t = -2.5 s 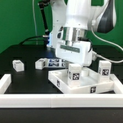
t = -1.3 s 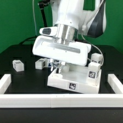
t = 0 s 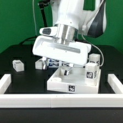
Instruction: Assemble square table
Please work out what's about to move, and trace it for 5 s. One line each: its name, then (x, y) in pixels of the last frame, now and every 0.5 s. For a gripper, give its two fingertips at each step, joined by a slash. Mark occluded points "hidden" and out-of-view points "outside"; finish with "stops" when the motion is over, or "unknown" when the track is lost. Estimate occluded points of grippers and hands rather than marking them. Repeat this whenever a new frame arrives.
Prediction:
white square tabletop: (75, 80) (75, 80) (75, 80) (75, 79) (75, 79) (75, 79) (77, 78) (77, 79) (74, 80) (73, 81) (79, 83)
white table leg: (91, 75) (91, 75) (91, 75) (90, 75) (90, 75) (90, 74) (96, 71) (100, 69) (98, 67) (93, 66) (95, 66)
white table leg: (94, 64) (94, 64) (94, 64) (95, 64) (96, 64) (94, 63) (90, 61) hidden hidden hidden (63, 65)
gripper: (47, 71)/(64, 75) (42, 66)/(60, 68) (44, 67)/(63, 69) (39, 74)/(57, 75) (46, 78)/(62, 79) (53, 78)/(55, 79) (53, 79)/(55, 79) (56, 81)/(57, 81) (65, 89)/(67, 88) (79, 92)/(79, 92) (80, 92)/(80, 92)

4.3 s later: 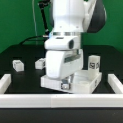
white square tabletop: (71, 80) (75, 83) (83, 83) (86, 84) (83, 83) stops
white table leg: (94, 66) (93, 66) (98, 66) (101, 67) stops
white table leg: hidden (62, 65) (66, 65) (69, 65) (70, 64) stops
gripper: (70, 90)/(71, 89) (79, 92)/(79, 92) (96, 93)/(96, 92) (97, 93)/(96, 93) (97, 93)/(94, 90) (97, 94)/(93, 89) (93, 78)/(90, 76) (78, 56)/(81, 56) (56, 56)/(67, 56) (42, 54)/(59, 54) (25, 53)/(41, 54)

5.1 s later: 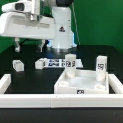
white table leg: (41, 64) (41, 64) (41, 64) (41, 64) (41, 64) (41, 64) (41, 64) (41, 63) (41, 62) (41, 61) (41, 50)
gripper: (19, 52)/(35, 52) (17, 53)/(34, 53) (22, 56)/(38, 55) (28, 56)/(43, 56) (36, 57)/(48, 57) (35, 57)/(47, 58) (35, 60)/(47, 60) (35, 62)/(47, 63) (39, 62)/(44, 63) (39, 62)/(44, 62) (39, 45)/(44, 44)

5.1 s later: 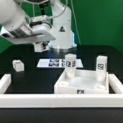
white square tabletop: (83, 83) (83, 83) (83, 83) (83, 83) (83, 83) (83, 83) (83, 83) (83, 83) (82, 83) (83, 83) (85, 84)
white table leg: (41, 47) (43, 45) (65, 40) (75, 47) (84, 53) (93, 59) (101, 67) (104, 70) (102, 72) (102, 75) (104, 76)
gripper: (38, 46)/(44, 46) (41, 43)/(48, 42) (66, 39)/(75, 38) (72, 40)/(82, 39) (88, 56)/(98, 55) (93, 56)/(103, 56) (98, 60)/(109, 60) (102, 68)/(112, 69) (99, 69)/(109, 69) (97, 73)/(107, 74) (103, 74)/(113, 74)

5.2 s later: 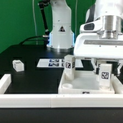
white square tabletop: (86, 84) (86, 84) (86, 84) (86, 84) (86, 84) (87, 84) (87, 84) (87, 85) (87, 86) (87, 86) (88, 86)
white table leg: (105, 76) (106, 76) (106, 76) (106, 76) (106, 76) (107, 76) (107, 77) (106, 77) (106, 78) (106, 78) (107, 79)
gripper: (101, 74)/(114, 75) (96, 73)/(119, 75) (94, 71)/(117, 72) (89, 67)/(112, 68) (98, 72)/(121, 74) (103, 73)/(116, 75) (105, 73)/(114, 75) (106, 74)/(108, 77) (107, 75)/(108, 78) (105, 72)/(121, 77) (98, 74)/(122, 76)

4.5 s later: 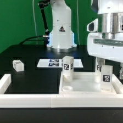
white square tabletop: (87, 86) (88, 86) (89, 87) (90, 87) (90, 87) (90, 87) (90, 87) (90, 87) (88, 87) stops
white table leg: (106, 78) (107, 79) (108, 79) (109, 80) (110, 80) (111, 80) (111, 80) (110, 80) (107, 80) stops
gripper: (105, 72)/(121, 77) (98, 74)/(122, 76) (105, 75)/(114, 76) (106, 74)/(108, 77) (109, 74)/(110, 78) (107, 74)/outside (102, 76)/outside (106, 77)/(115, 78) (106, 76)/(107, 79) (109, 75)/(114, 80) (104, 76)/(121, 79)

